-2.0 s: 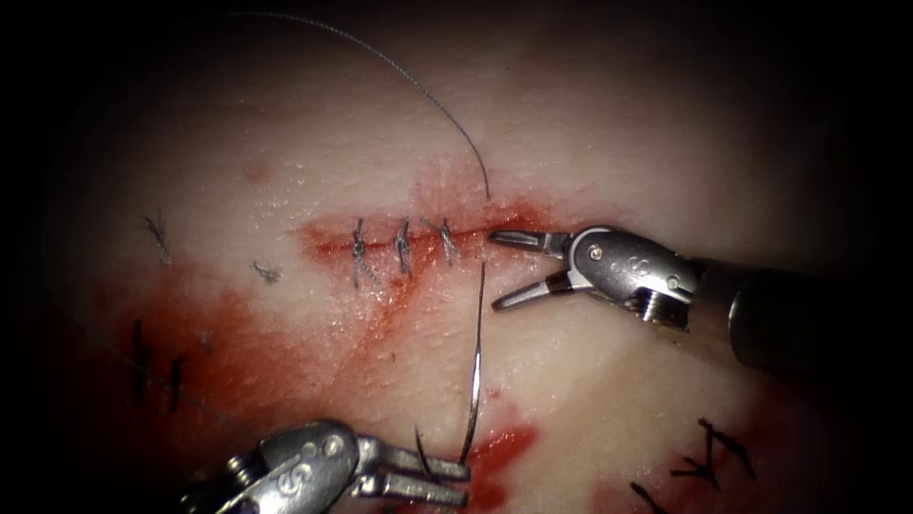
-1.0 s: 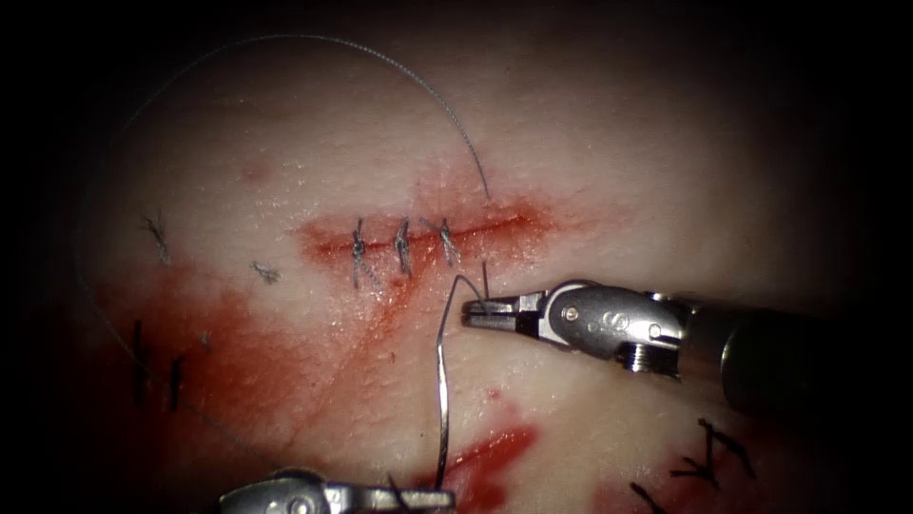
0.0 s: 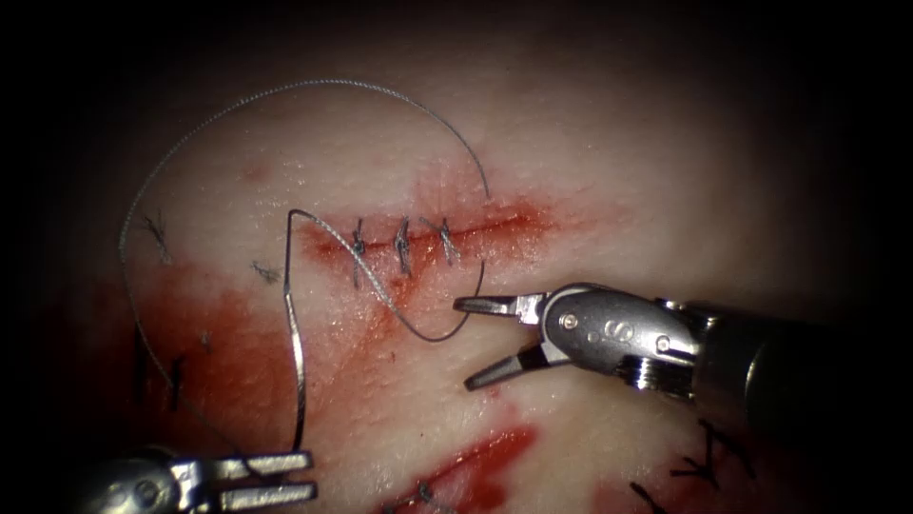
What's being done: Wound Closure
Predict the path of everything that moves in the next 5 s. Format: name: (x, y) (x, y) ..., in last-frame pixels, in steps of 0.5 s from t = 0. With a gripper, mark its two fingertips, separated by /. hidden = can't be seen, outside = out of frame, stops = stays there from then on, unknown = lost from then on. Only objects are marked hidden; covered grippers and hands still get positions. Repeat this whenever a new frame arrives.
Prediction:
curved suture needle: (288, 388) (281, 394) (281, 370) (269, 333) (254, 311) (201, 289) (185, 282) (196, 275) (192, 258) (185, 237) (177, 217)
gray suture thread: (307, 233) (304, 228) (310, 228) (330, 236) (349, 233) (318, 200) (314, 186) (317, 168) (330, 182) (345, 204) (359, 226)
left gripper: (311, 460)/(315, 491) (307, 470)/(312, 501) (307, 441)/(313, 471) (298, 395)/(305, 424) (280, 376)/(288, 405) (227, 346)/(238, 376) (214, 331)/(224, 359) (228, 326)/(238, 355) (227, 306)/(237, 334) (221, 281)/(232, 308) (215, 257)/(227, 283)
right gripper: (455, 304)/(465, 385) (472, 244)/(479, 311) (460, 297)/(460, 311) (438, 378)/(440, 393) (388, 483)/(392, 503) (452, 309)/(471, 392) (466, 264)/(480, 323) (463, 286)/(468, 306) (438, 332)/(446, 363) (407, 385)/(421, 439) (377, 438)/(397, 512)

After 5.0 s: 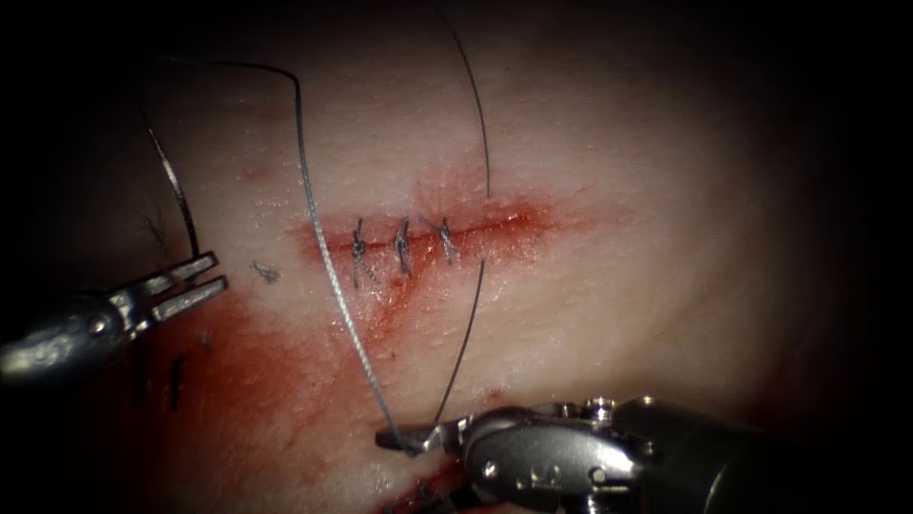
curved suture needle: (177, 217) (145, 184) (121, 159) (129, 163) (137, 167) (138, 169) (138, 170) (144, 170) (154, 170) stops
gray suture thread: (359, 226) (368, 181) (377, 149) (388, 166) (398, 183) (410, 187) (439, 168) (460, 152) (468, 149) (472, 147) (471, 142)
left gripper: (215, 257)/(227, 283) (181, 208)/(192, 230) (154, 169)/(165, 189) (160, 170)/(172, 190) (165, 171)/(178, 191) (168, 173)/(180, 193) (169, 174)/(182, 194) (176, 177)/(189, 197) (187, 180)/(199, 200) (187, 186)/(200, 206) (185, 187)/(197, 208)
right gripper: (377, 438)/(397, 512) (427, 338)/(446, 409) (466, 267)/(482, 330) (459, 316)/(469, 354) (452, 366)/(455, 378) (445, 373)/(464, 426) (527, 294)/(544, 365) (561, 210)/(563, 272) (524, 161)/(511, 206) (488, 133)/(466, 167) (468, 156)/(465, 162)

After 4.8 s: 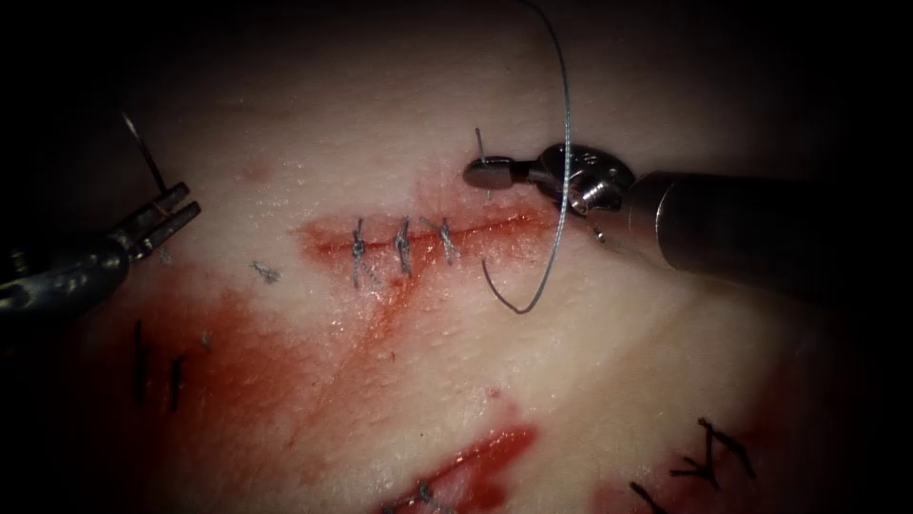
curved suture needle: (153, 174) (150, 174) (142, 187) (134, 199) (132, 208) (133, 214) hidden (133, 214) stops
gray suture thread: (474, 146) (466, 137) (440, 129) (413, 120) (401, 116) (399, 114) (399, 114) (399, 114) (399, 114) (379, 150) (361, 189)
left gripper: (187, 187)/(198, 207) (183, 187)/(195, 208) (170, 210)/(178, 225) (156, 232)/(161, 242) (122, 206)/(144, 245) (117, 136)/(186, 240) (342, 54)/(384, 163) (388, 8)/(416, 68) (407, 0)/(422, 19) (421, 64)/(424, 76) (421, 153)/(426, 166)
right gripper: (468, 168)/(464, 174) (469, 137)/(466, 144) (539, 140)/(534, 168) (610, 143)/(602, 192) (627, 156)/(619, 213) (610, 173)/(601, 231) (602, 188)/(592, 248) (593, 198)/(583, 257) (583, 206)/(573, 266) (582, 194)/(572, 257) (511, 236)/(498, 289)

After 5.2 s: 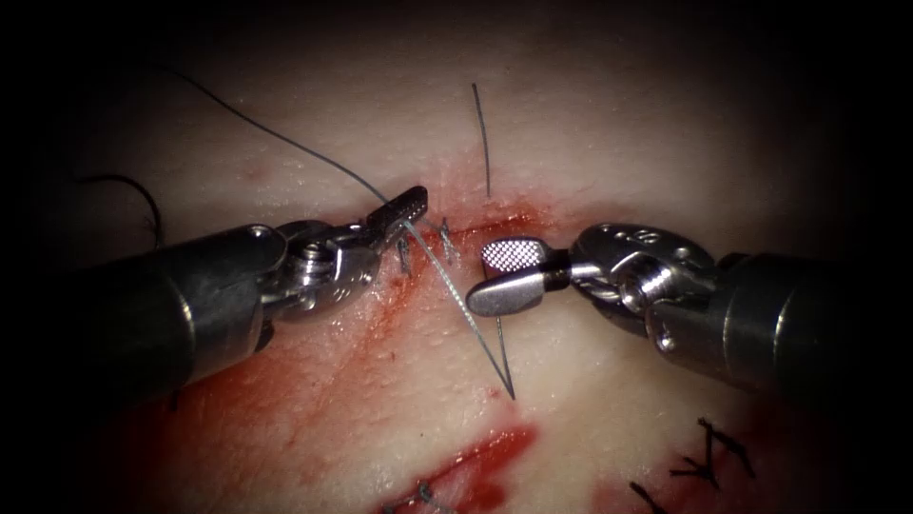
curved suture needle: (134, 220) (143, 230) (161, 228) (161, 228) (162, 229) (163, 231) (166, 235) stops
gray suture thread: (354, 204) (352, 211) (368, 201) (364, 201) (361, 198) (360, 194) (357, 193) (361, 188) (359, 176) (355, 161) (362, 156)
left gripper: (421, 188)/(427, 203) (435, 214)/(442, 226) (371, 163)/(389, 258) (407, 152)/(413, 217) (417, 142)/(415, 190) (380, 122)/(385, 143) (331, 124)/(335, 139) (340, 110)/(347, 126) (360, 116)/(368, 131) (379, 128)/(387, 141) (397, 123)/(404, 136)
right gripper: (482, 253)/(468, 301) (431, 311)/(427, 320) (494, 314)/(491, 323) (476, 317)/(473, 326) (463, 318)/(460, 327) (465, 316)/(461, 333) (464, 275)/(455, 334) (486, 251)/(483, 274) (443, 220)/(441, 233) (380, 185)/(379, 202) (378, 195)/(381, 226)

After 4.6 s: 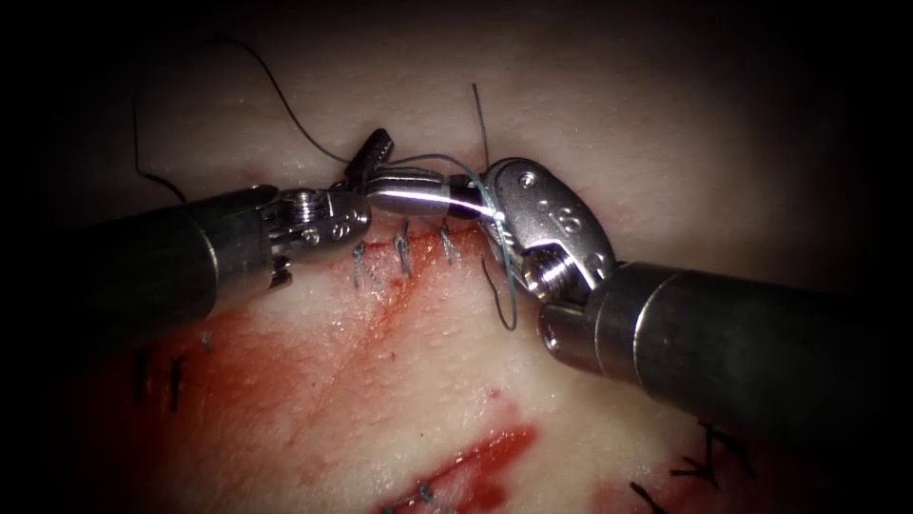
curved suture needle: (167, 236) (173, 241) (178, 246) (183, 250) (184, 253) (184, 253) (184, 253) (184, 253) (184, 253) (189, 255) (192, 257)
gray suture thread: (354, 158) (364, 155) (374, 152) (380, 151) (368, 157) (377, 176) (377, 178) (382, 177) (384, 161) (382, 149) (379, 135)
left gripper: (382, 130)/(391, 143) (401, 121)/(407, 134) (419, 112)/(423, 125) (433, 111)/(436, 124) (429, 143)/(431, 154) (439, 207)/(445, 218) (449, 230)/(455, 238) (451, 224)/(458, 233) (466, 193)/(474, 204) (427, 131)/(434, 143) (404, 94)/(411, 106)
right gripper: (368, 178)/(367, 196) (381, 199)/(385, 234) (394, 219)/(403, 272) (403, 237)/(419, 305) (401, 244)/(424, 314) (424, 188)/(428, 257) (458, 161)/(438, 220) (484, 151)/(442, 194) (495, 133)/(454, 167) (477, 161)/(457, 180) (471, 191)/(464, 201)

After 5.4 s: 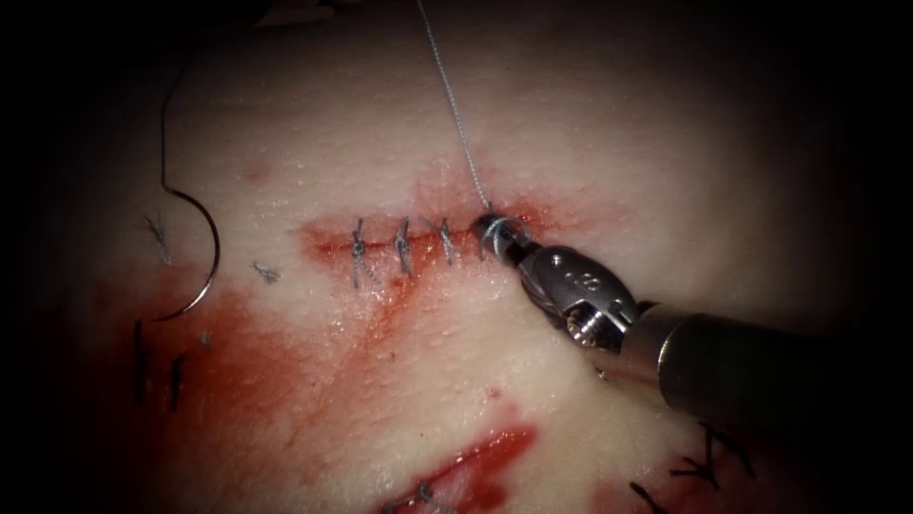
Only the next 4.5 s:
gray suture thread: (375, 121) (378, 123) (380, 125) (384, 135) (385, 144) (385, 146) (395, 150) (415, 156) (401, 158) (378, 186)
left gripper: outside outside outside outside outside outside outside outside (390, 106)/(398, 122) (397, 191)/(402, 208)
right gripper: (481, 217)/(474, 227) (479, 256)/(470, 266) (477, 295)/(467, 305) (487, 329)/(477, 339) (489, 354)/(478, 364) (493, 363)/(481, 373) (506, 363)/(483, 390) (535, 346)/(491, 407) (544, 277)/(515, 337) (508, 208)/(499, 236)

